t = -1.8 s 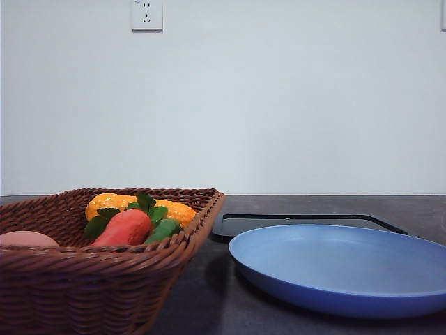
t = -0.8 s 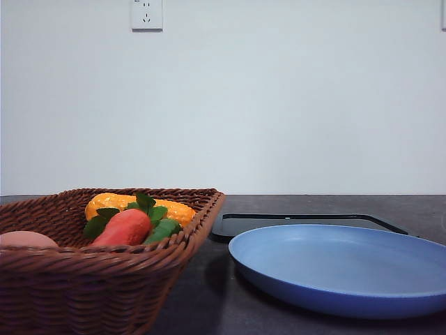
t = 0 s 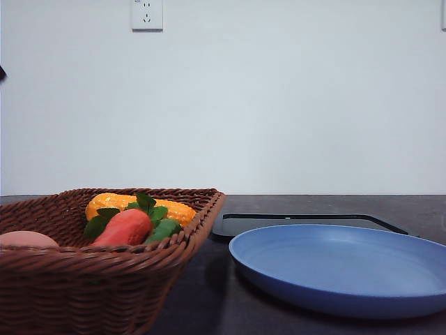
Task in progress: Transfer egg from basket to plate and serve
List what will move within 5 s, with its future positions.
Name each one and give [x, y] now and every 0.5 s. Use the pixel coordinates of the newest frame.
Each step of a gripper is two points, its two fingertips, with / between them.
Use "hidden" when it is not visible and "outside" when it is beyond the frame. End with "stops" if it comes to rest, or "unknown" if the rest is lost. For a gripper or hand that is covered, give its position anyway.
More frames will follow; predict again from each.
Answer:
brown egg: [26, 251] [26, 251] [26, 251] [26, 251] [26, 251] [21, 251] [12, 250] [9, 252] [31, 227] [164, 101] [269, 38]
blue plate: [350, 269] [350, 269] [350, 269] [346, 259] [351, 202] [358, 158] [361, 142] [361, 141] [361, 141] [337, 146] [319, 150]
robot's left gripper: [3, 73]/[3, 73] [42, 118]/[62, 97] [47, 117]/[66, 96] [47, 117]/[67, 95] [44, 123]/[63, 108] [49, 194]/[42, 201] [39, 267]/[27, 285] [5, 278]/outside [16, 262]/[12, 267] [204, 70]/[210, 65] [293, 71]/[302, 63]
robot's right gripper: outside outside [413, 235]/[431, 246] [409, 255]/[409, 255] [416, 180]/[416, 180] [431, 122]/[431, 122] [431, 122]/[431, 122] [431, 122]/[431, 122] [431, 122]/[431, 122] [411, 132]/[411, 132] [384, 149]/[384, 149]

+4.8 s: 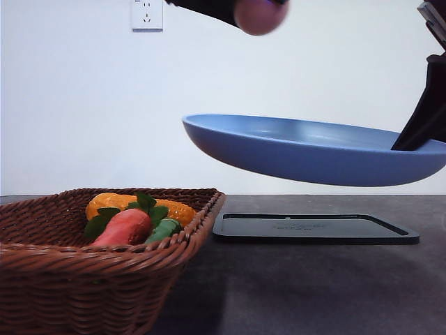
brown egg: [261, 12] [282, 78] [304, 135] [333, 154] [347, 176] [323, 212] [327, 213] [329, 213] [331, 213] stops
blue plate: [319, 149] [319, 152] [320, 157] [328, 173] [332, 185] [315, 218] stops
robot's left gripper: [275, 22]/[283, 14] [307, 141]/[316, 135] [298, 149]/[328, 133] [260, 68]/[285, 42] outside outside outside [130, 2]/[130, 2] [90, 60]/[90, 60] [66, 106]/[66, 106] [70, 101]/[70, 101]
robot's right gripper: [385, 149]/[385, 149] [385, 150]/[385, 150] [386, 152]/[386, 152] [402, 174]/[402, 174] [385, 179]/[385, 179] [362, 218]/[365, 220] [364, 206]/[376, 214] [377, 99]/[377, 99] [399, 65]/[399, 65] [421, 80]/[421, 80] [421, 79]/[421, 79]

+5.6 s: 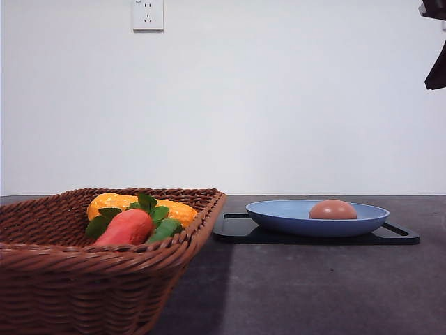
robot's right gripper: [421, 79]/[421, 79] [421, 79]/[421, 79] [421, 79]/[421, 79] [421, 79]/[421, 79] [421, 79]/[421, 79] outside outside outside outside stops

